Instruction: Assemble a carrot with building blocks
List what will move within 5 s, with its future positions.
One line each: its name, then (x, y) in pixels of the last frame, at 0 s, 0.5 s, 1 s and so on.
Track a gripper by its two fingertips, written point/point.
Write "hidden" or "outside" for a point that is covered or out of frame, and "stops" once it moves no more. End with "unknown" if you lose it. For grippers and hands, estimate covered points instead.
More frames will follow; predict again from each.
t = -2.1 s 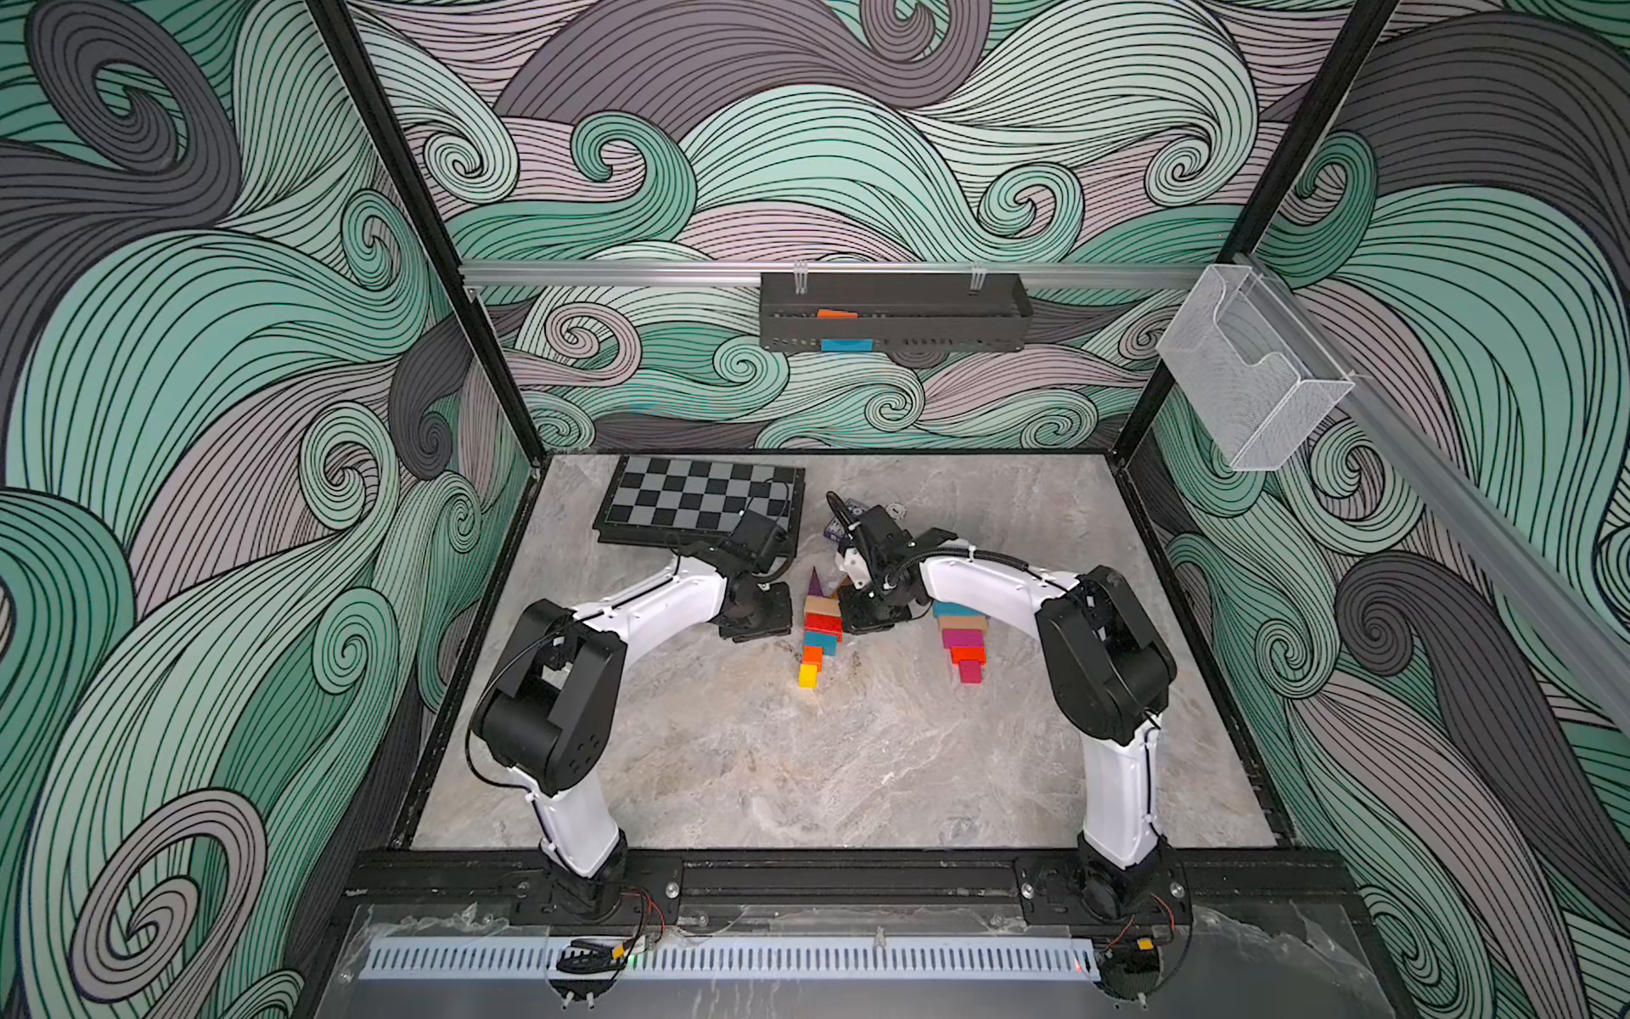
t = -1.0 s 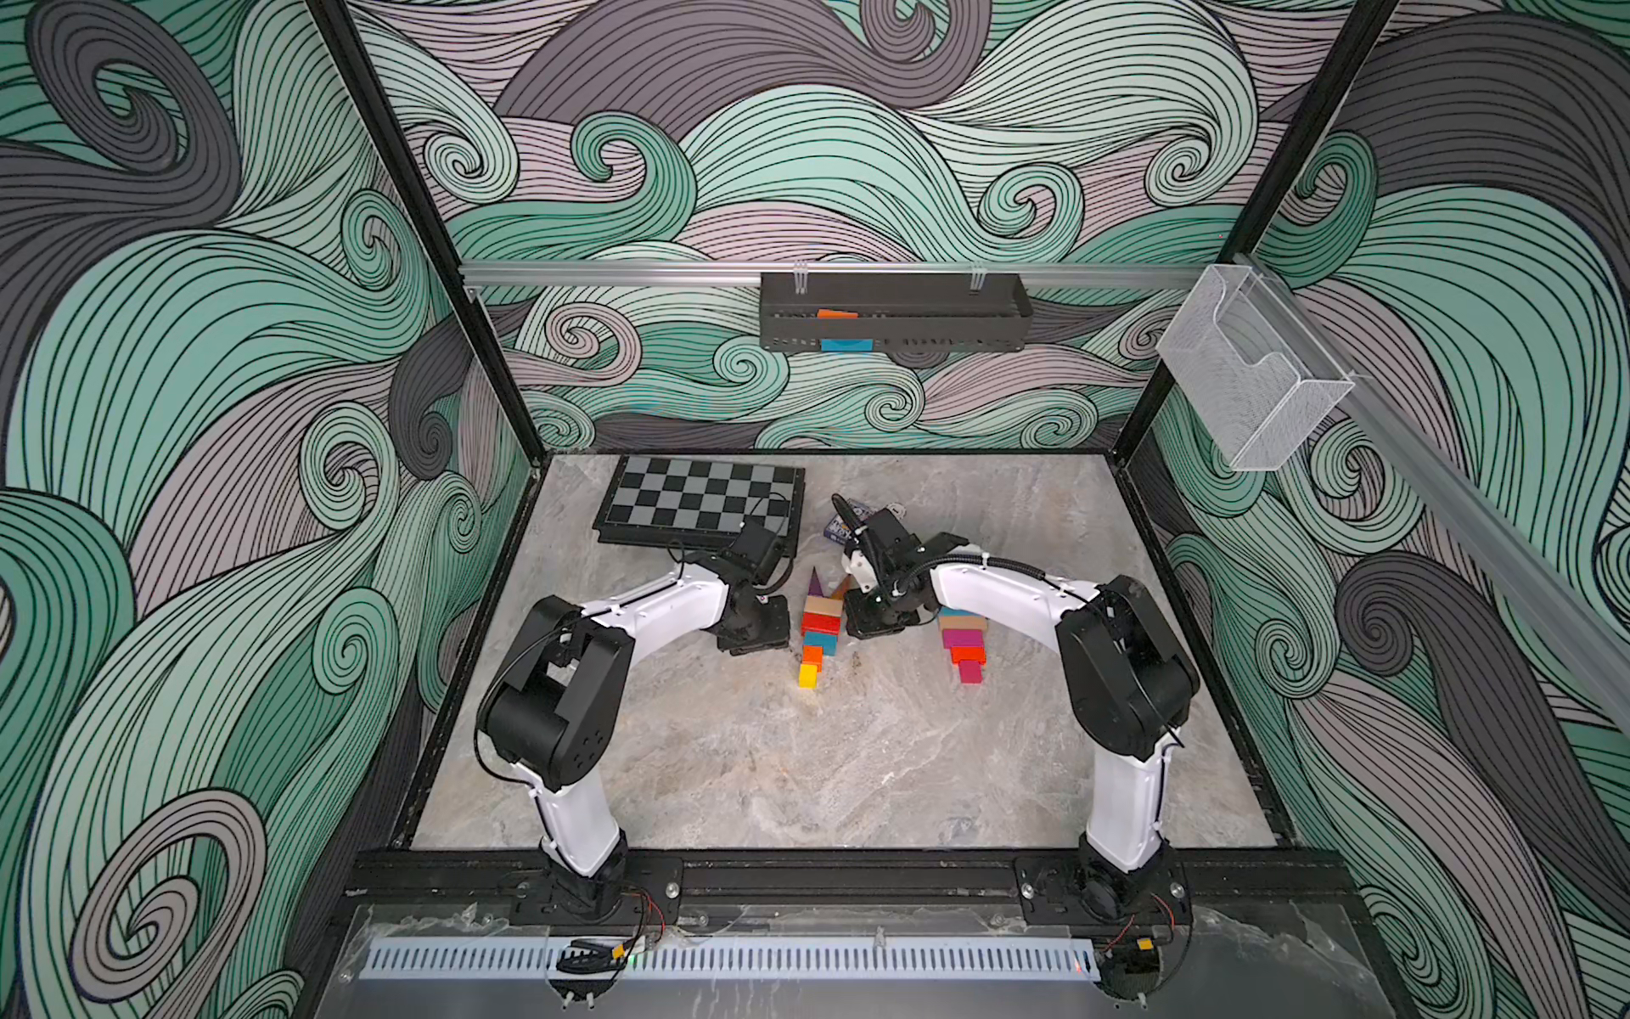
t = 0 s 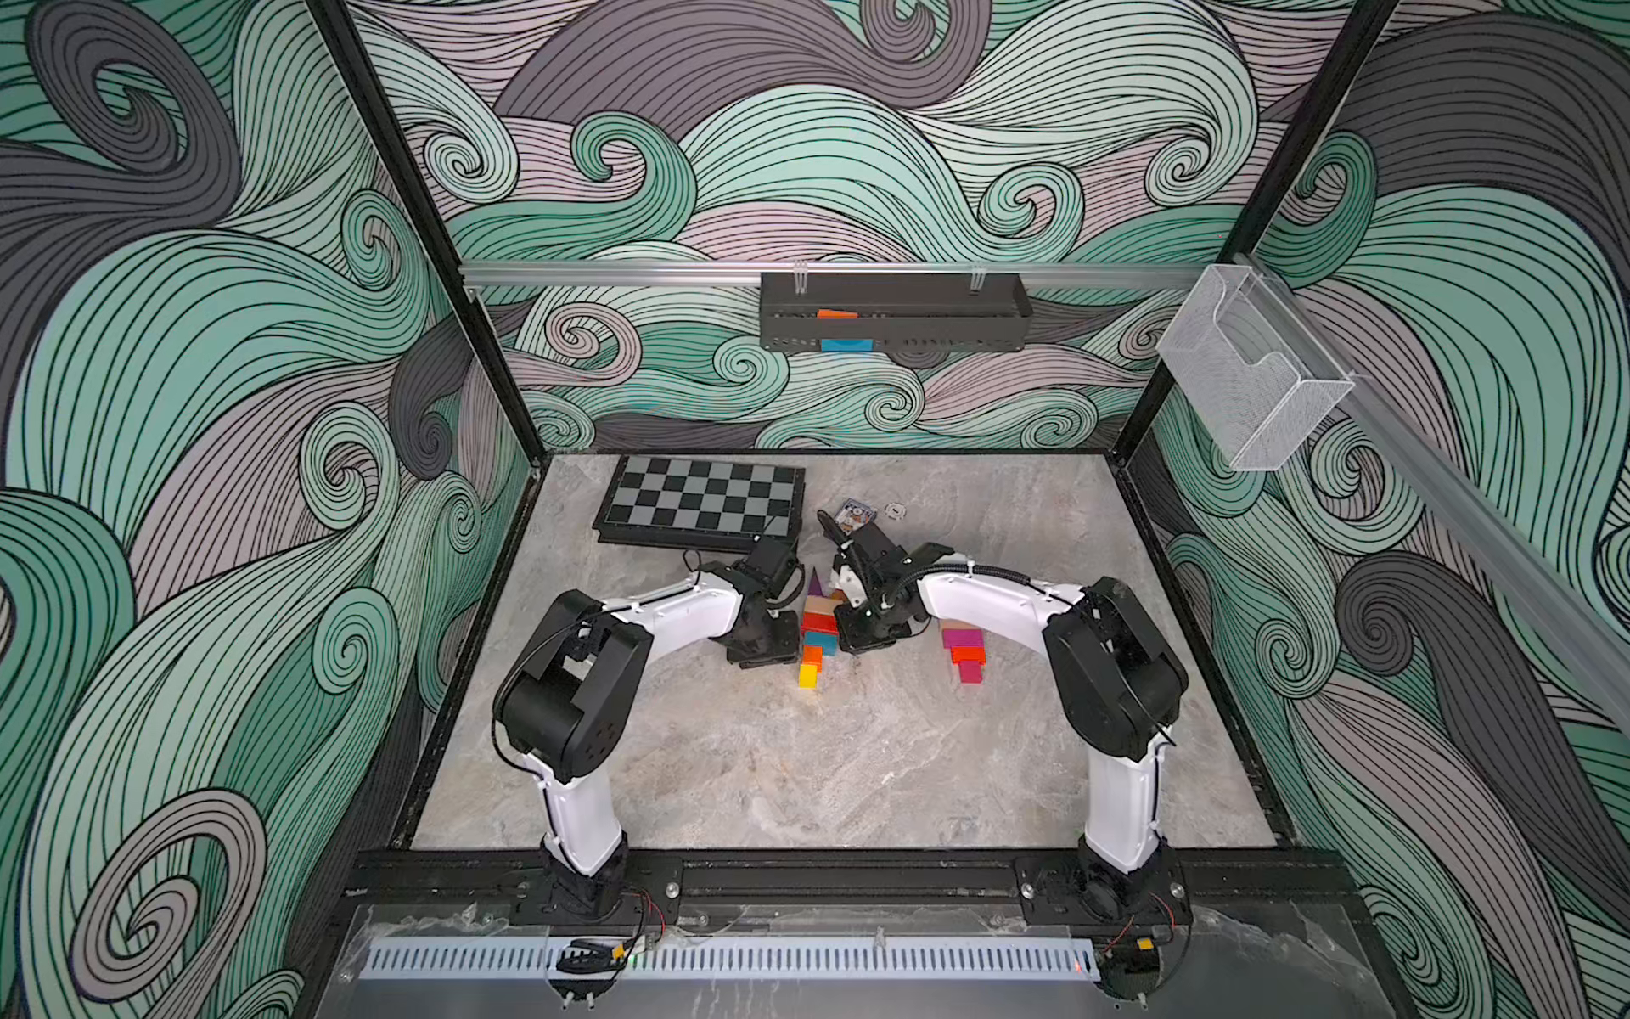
left gripper: (795, 647)/(795, 655) (800, 650)/(800, 657) (802, 652)/(802, 660) (801, 656)/(801, 664) (800, 660)/(800, 668) (800, 662)/(800, 669) (800, 660)/(800, 668) (795, 666)/(795, 673) (797, 678)/(797, 685) (805, 685)/(805, 693) (810, 683)/(810, 690)

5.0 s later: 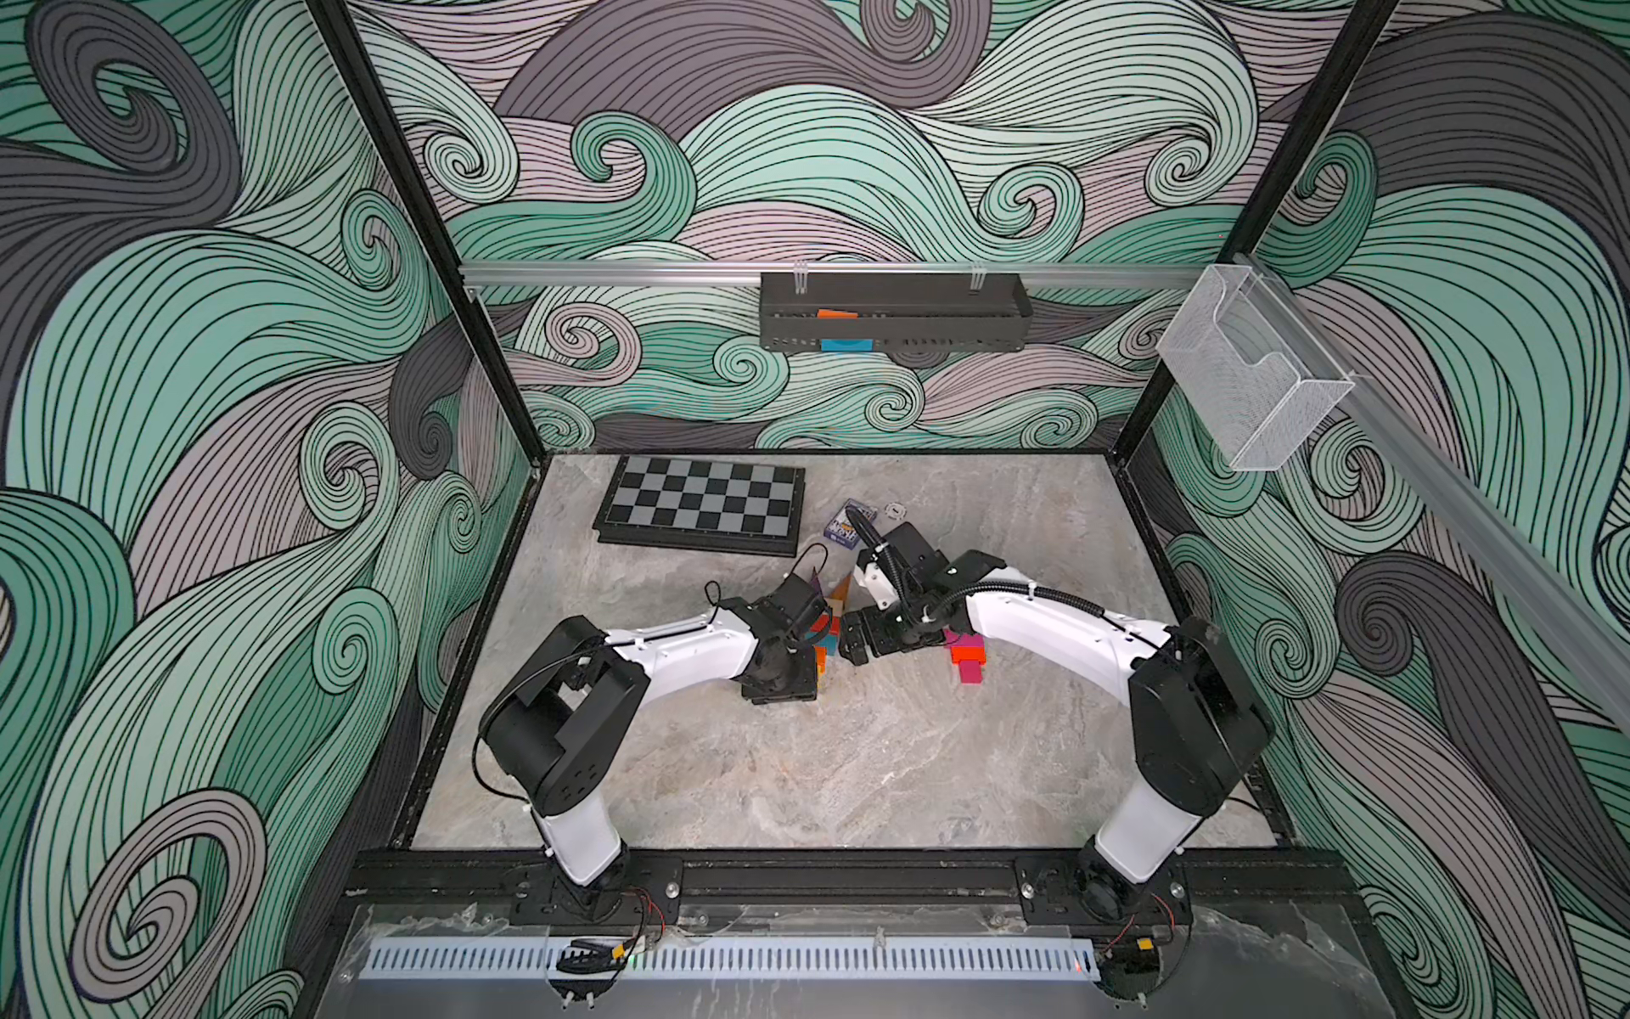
left gripper: (810, 683)/(810, 690) (812, 681)/(812, 688) (809, 675)/(809, 684) (795, 627)/(796, 651) (712, 575)/(719, 609) (681, 570)/(688, 607) (657, 574)/(665, 612) (641, 581)/(650, 618) (646, 588)/(654, 626) stops
right gripper: (846, 657)/(843, 650) (846, 657)/(843, 650) (847, 654)/(843, 643) (874, 632)/(867, 607) (964, 616)/(962, 576) (1011, 614)/(1019, 576) (1022, 623)/(1032, 585) (1006, 627)/(1015, 587) stops

